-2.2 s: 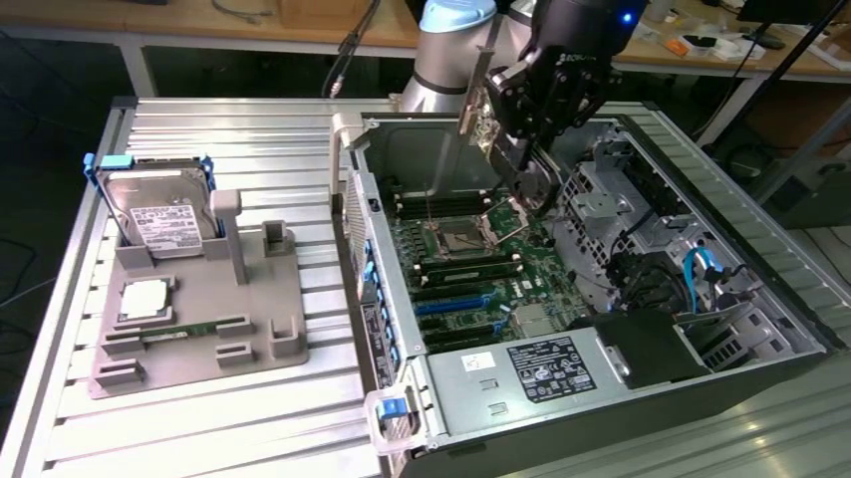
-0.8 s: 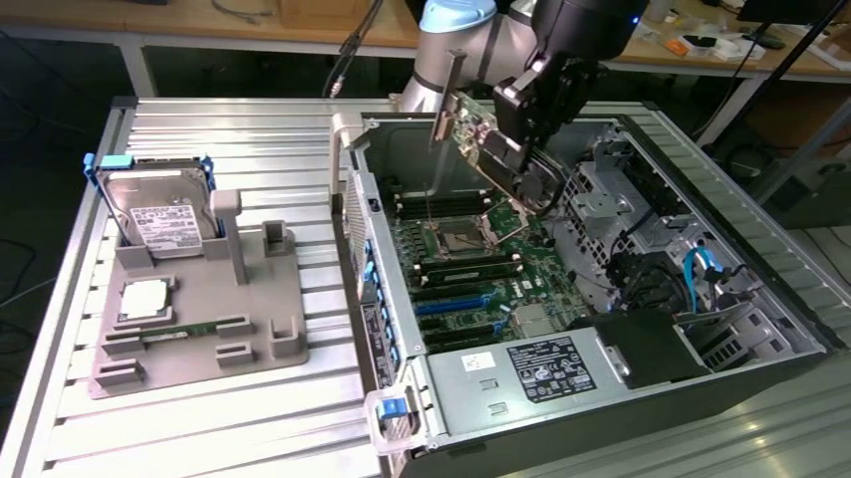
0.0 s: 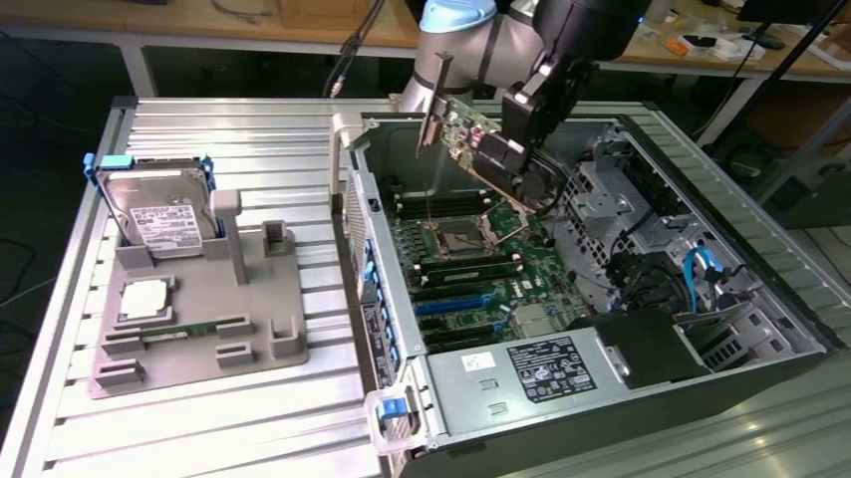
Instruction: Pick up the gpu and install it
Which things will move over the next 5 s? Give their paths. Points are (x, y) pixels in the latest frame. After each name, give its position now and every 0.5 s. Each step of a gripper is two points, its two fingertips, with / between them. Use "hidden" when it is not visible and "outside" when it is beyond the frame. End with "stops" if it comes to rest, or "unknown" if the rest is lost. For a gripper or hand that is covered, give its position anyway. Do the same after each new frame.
graphics card with black heatsink: (496, 153) (495, 154) (493, 156) (493, 157) (492, 159) (493, 160) (494, 162) (494, 164) (496, 166) (499, 169) (504, 171)
gripper: (523, 158)/(514, 165) (523, 159)/(515, 166) (523, 159)/(517, 167) (523, 159)/(519, 168) (526, 159)/(523, 169) (528, 159)/(526, 169) (528, 160)/(528, 170) (528, 160)/(531, 171) (529, 160)/(533, 171) (531, 161)/(537, 172) (533, 161)/(540, 172)

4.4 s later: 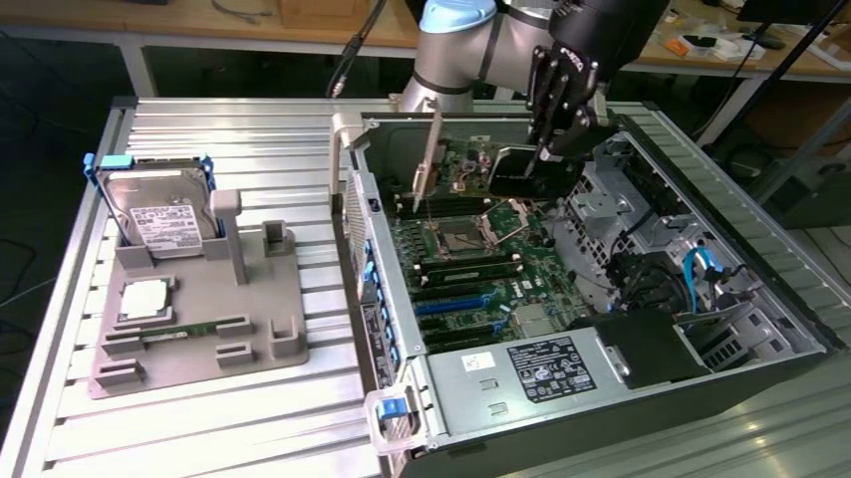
graphics card with black heatsink: (499, 169) (503, 170) (507, 172) (510, 174) (508, 174) (509, 175) (509, 175) (509, 175) (509, 175) (509, 177) (505, 185)

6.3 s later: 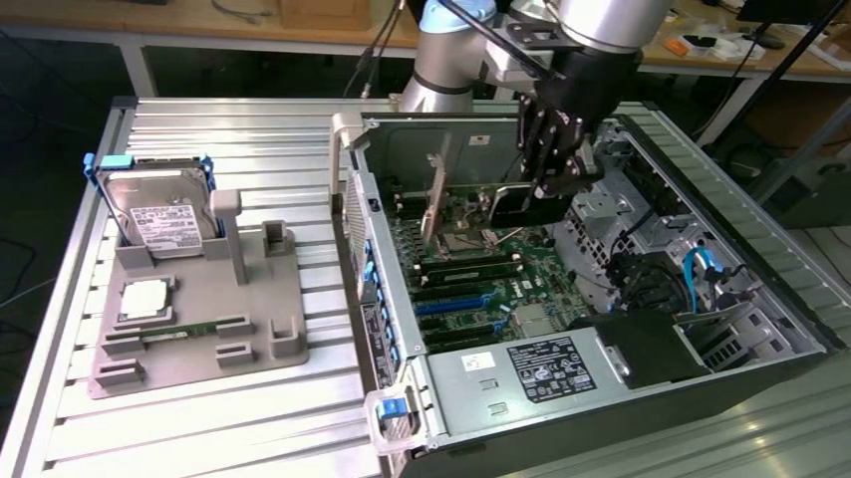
graphics card with black heatsink: (497, 206) (489, 219) (485, 230) (484, 244) (479, 256) (465, 264) (463, 268) (470, 268) (469, 272) (465, 275) (460, 278)
gripper: (526, 194)/(532, 205) (516, 203)/(522, 215) (511, 211)/(517, 222) (511, 231)/(517, 243) (505, 246)/(510, 258) (487, 257)/(492, 269) (485, 258)/(490, 270) (496, 258)/(501, 270) (497, 262)/(502, 274) (491, 264)/(496, 276) (487, 266)/(492, 279)

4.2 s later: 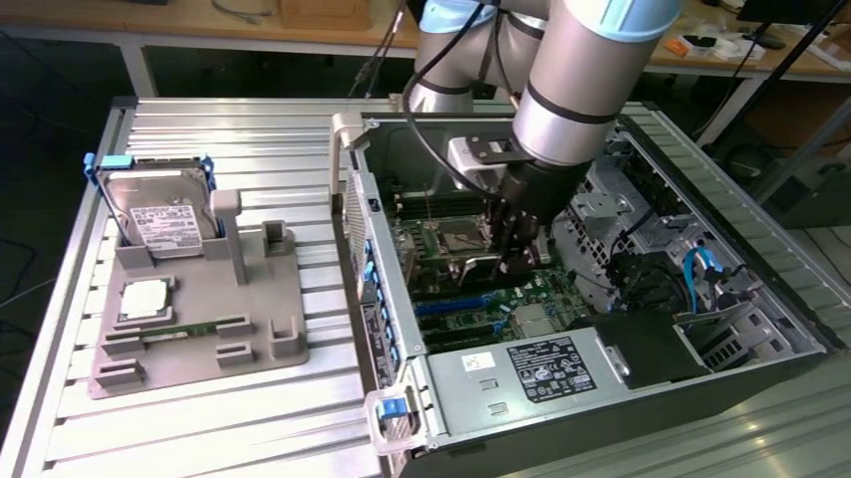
graphics card with black heatsink: (468, 274) (463, 276) (459, 279) (455, 281) stops
gripper: (495, 262)/(500, 274) (489, 265)/(494, 277) (485, 268)/(490, 280) (481, 270)/(486, 282) (478, 271)/(483, 283) stops

